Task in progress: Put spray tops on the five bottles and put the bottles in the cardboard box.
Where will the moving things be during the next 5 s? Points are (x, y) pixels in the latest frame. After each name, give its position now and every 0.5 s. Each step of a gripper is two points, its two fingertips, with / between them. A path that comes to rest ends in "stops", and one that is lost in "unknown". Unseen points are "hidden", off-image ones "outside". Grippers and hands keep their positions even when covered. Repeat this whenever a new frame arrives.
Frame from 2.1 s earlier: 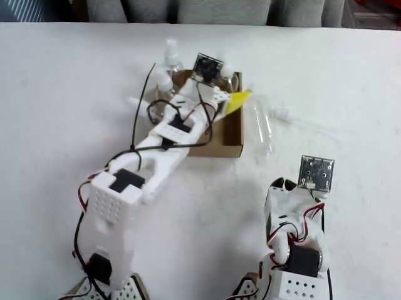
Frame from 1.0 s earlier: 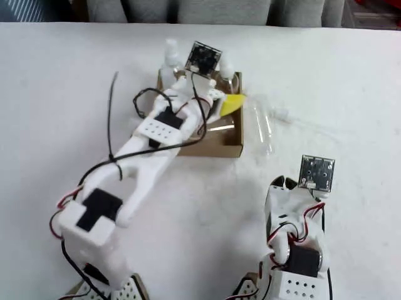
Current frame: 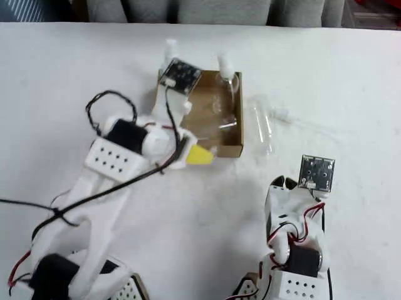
white spray top with tube: (162, 131) (162, 131) (162, 131) (162, 131) (162, 131) (162, 131) (160, 130) (159, 131) (156, 136) (152, 135) (148, 135)
left gripper: (175, 125)/(214, 156) (148, 164)/(169, 178) (97, 185)/(120, 189) (86, 187)/(108, 187) stops
right gripper: (283, 176)/(287, 178) (283, 175)/(290, 177) (276, 171)/(295, 171) (245, 154)/(261, 144) (217, 141)/(216, 117) (203, 136)/(198, 111) (199, 141)/(194, 117) (199, 144)/(194, 121) (197, 144)/(193, 122) (198, 144)/(196, 121) (198, 143)/(200, 120)

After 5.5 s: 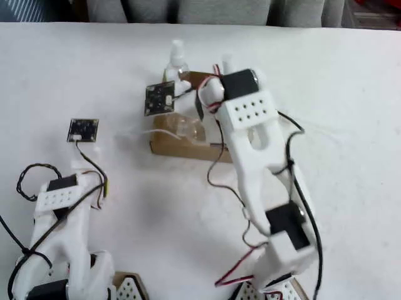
clear plastic bottle: (203, 133) (197, 176) (177, 203) (169, 209) (167, 209) (167, 209) (167, 209) (167, 209) (167, 209) (169, 210) (172, 211)
left gripper: (86, 185)/(107, 186) (84, 180)/(105, 181) (44, 165)/(74, 159) (20, 168)/(45, 160) (12, 171)/(34, 161) (12, 168)/(33, 159) (11, 167)/(33, 157) (11, 167)/(33, 157) (26, 172)/(50, 163) (66, 180)/(96, 175) (114, 186)/(146, 184)
right gripper: (198, 142)/(203, 119) (189, 186)/(204, 169) (167, 212)/(184, 193) (156, 206)/(162, 180) (147, 185)/(146, 159) (135, 159)/(132, 138) (129, 142)/(126, 126) (126, 132)/(125, 119) (144, 122)/(147, 109) (172, 137)/(177, 124) (196, 156)/(201, 143)

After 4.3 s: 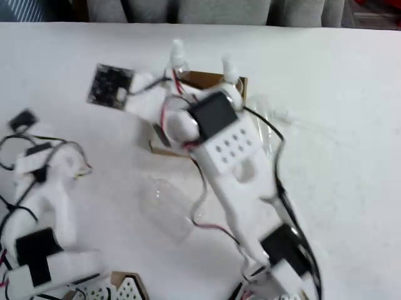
clear plastic bottle: (167, 209) (170, 211) (174, 212) (163, 212) (152, 211) (144, 202) (168, 169) (176, 159) stops
white spray top with tube: hidden hidden hidden hidden hidden hidden (205, 88) (185, 79) (177, 60) (178, 56) (179, 61)
left gripper: (47, 178)/(76, 172) (95, 184)/(126, 181) (143, 189)/(175, 189) (144, 190)/(174, 191) (143, 189)/(172, 191) (141, 176)/(171, 182) (156, 148)/(190, 159) (164, 142)/(197, 157) (162, 142)/(197, 155) stops
right gripper: (163, 130)/(168, 116) (187, 149)/(192, 135) (211, 167)/(216, 154) (210, 170)/(215, 157) (209, 171)/(215, 158) (205, 153)/(217, 143) (195, 102)/(215, 90) (171, 70)/(198, 56) (164, 40)/(190, 28) (167, 34)/(191, 22) (168, 41)/(192, 30)

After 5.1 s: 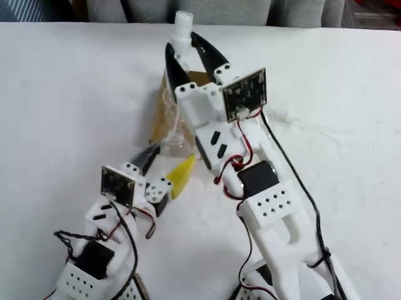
clear plastic bottle: (175, 159) (175, 159) (174, 160) (173, 161) (173, 161) (161, 154) (159, 146) (157, 139) (168, 155) (169, 150) (165, 137)
white spray top with tube: (179, 62) (179, 64) (176, 95) (174, 127) (177, 133) (157, 122) (157, 115) (156, 107) (159, 127) (154, 130) (154, 118)
left gripper: (160, 143)/(195, 155) (160, 142)/(194, 154) (160, 142)/(195, 154) (160, 143)/(195, 154) (160, 142)/(195, 153) (145, 136)/(180, 141) (144, 131)/(180, 135) (143, 125)/(180, 129) (147, 139)/(185, 145) (143, 136)/(180, 140) (145, 121)/(182, 126)
right gripper: (169, 43)/(192, 32) (167, 45)/(190, 34) (164, 85)/(186, 72) (160, 126)/(182, 109) (175, 137)/(194, 122) (192, 169)/(198, 165) (174, 179)/(180, 174) (157, 190)/(162, 182) (161, 190)/(166, 182) (164, 190)/(168, 185) (200, 166)/(205, 165)

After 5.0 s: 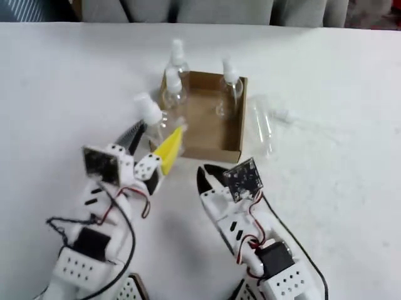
clear plastic bottle: (165, 137) (170, 124) stops
white spray top with tube: (154, 118) (165, 101) stops
left gripper: (145, 121)/(182, 126) (155, 107)/(189, 111) (156, 108)/(188, 112) (156, 109)/(187, 112) (157, 110)/(187, 113) (155, 110)/(185, 114) (155, 111)/(185, 114) (154, 110)/(188, 117) (151, 113)/(189, 124) (146, 128)/(186, 141) (132, 154)/(162, 163)
right gripper: (200, 166)/(205, 165) (217, 162)/(221, 161) (218, 162)/(223, 160) (220, 161)/(225, 160) (221, 161)/(226, 160) (221, 161)/(226, 160) (221, 161)/(226, 160) (221, 161)/(226, 160) (225, 160)/(230, 159) (249, 160)/(253, 160) (275, 157)/(281, 157)

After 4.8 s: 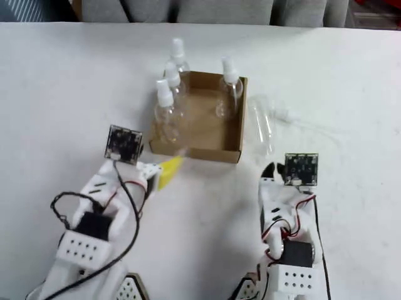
clear plastic bottle: (261, 128) (261, 128) (261, 128) (261, 128) (273, 128) (282, 159) (250, 220) (232, 229) (228, 217) (229, 215) (231, 214)
left gripper: (142, 144)/(183, 157) (118, 169)/(131, 172) (119, 181)/(130, 186) (119, 181)/(130, 186) (119, 181)/(130, 186) (119, 181)/(130, 186) (122, 181)/(131, 188) (123, 181)/(132, 188) (123, 181)/(132, 188) (124, 180)/(133, 187) (126, 179)/(135, 186)
right gripper: (273, 163)/(278, 163) (279, 149)/(284, 149) (268, 125)/(290, 122) (250, 127)/(278, 124) (263, 128)/(285, 127) (271, 169)/(292, 159) (253, 230)/(255, 211) (240, 240)/(240, 215) (250, 220)/(262, 197) (263, 214)/(281, 197) (268, 214)/(287, 201)

